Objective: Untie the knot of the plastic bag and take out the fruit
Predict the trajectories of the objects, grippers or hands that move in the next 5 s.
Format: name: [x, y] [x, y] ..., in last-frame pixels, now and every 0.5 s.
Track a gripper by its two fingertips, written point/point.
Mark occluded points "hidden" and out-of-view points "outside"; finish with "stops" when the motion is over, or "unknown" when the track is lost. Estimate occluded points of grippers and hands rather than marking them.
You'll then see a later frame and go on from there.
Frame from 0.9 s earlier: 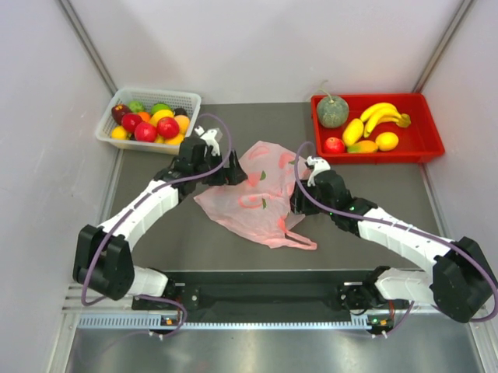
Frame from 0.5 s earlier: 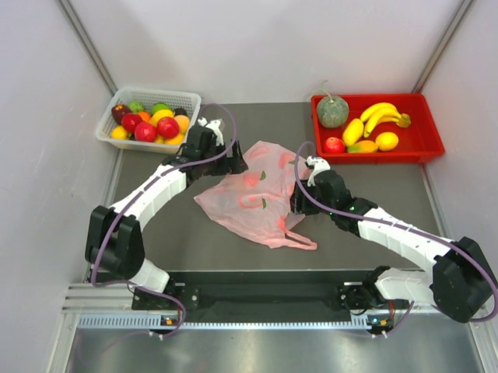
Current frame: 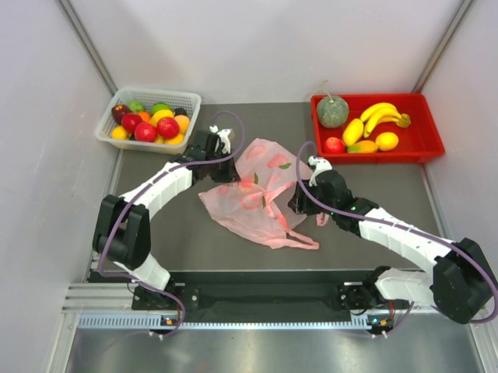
pink plastic bag: [261, 194] [263, 192] [263, 189] [262, 186] [259, 190] [254, 195] [251, 198] [251, 198] [253, 197] [253, 195] [264, 201]
small pineapple: hidden hidden hidden hidden hidden hidden [260, 205] [257, 201] [259, 198] [258, 197] [272, 201]
robot's left gripper: [239, 179]/[239, 179] [243, 172]/[243, 172] [252, 175]/[252, 175] [249, 171]/[251, 171] [250, 170]/[250, 170] [232, 196]/[232, 196] [224, 201]/[224, 201] [232, 212]/[232, 212] [237, 213]/[237, 213] [234, 212]/[234, 212] [243, 218]/[243, 218]
robot's right gripper: [290, 203]/[301, 202] [290, 202]/[302, 201] [285, 205]/[304, 203] [282, 205]/[303, 204] [280, 205]/[297, 204] [276, 198]/[294, 197] [261, 198]/[280, 195] [251, 203]/[272, 199] [246, 195]/[267, 197] [246, 190]/[260, 191] [263, 200]/[280, 200]

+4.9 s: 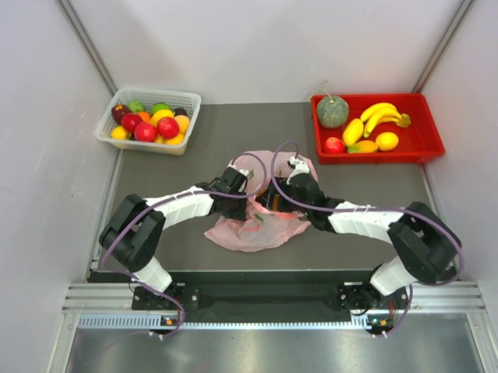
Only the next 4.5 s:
pink plastic bag: [263, 202] [270, 194] [269, 194] [264, 192] [259, 199] [259, 203] stops
small pineapple: [269, 202] [298, 194] [330, 188] [358, 159] [391, 122] [396, 125] [400, 126] [403, 125] [406, 124] [408, 124]
robot's left gripper: [243, 218]/[243, 218] [236, 210]/[236, 210] [231, 211]/[231, 211] [227, 211]/[227, 211] [224, 209]/[224, 209] [228, 208]/[228, 208] [232, 211]/[232, 211] [232, 207]/[232, 207] [222, 199]/[242, 201] [218, 186]/[242, 190]
robot's right gripper: [260, 199]/[277, 199] [297, 188]/[315, 190] [332, 180]/[350, 190] [366, 152]/[383, 168] [418, 109]/[431, 129] [411, 121]/[420, 139] [420, 107]/[431, 131] [414, 93]/[431, 115] [353, 135]/[377, 142] [350, 179]/[377, 175]

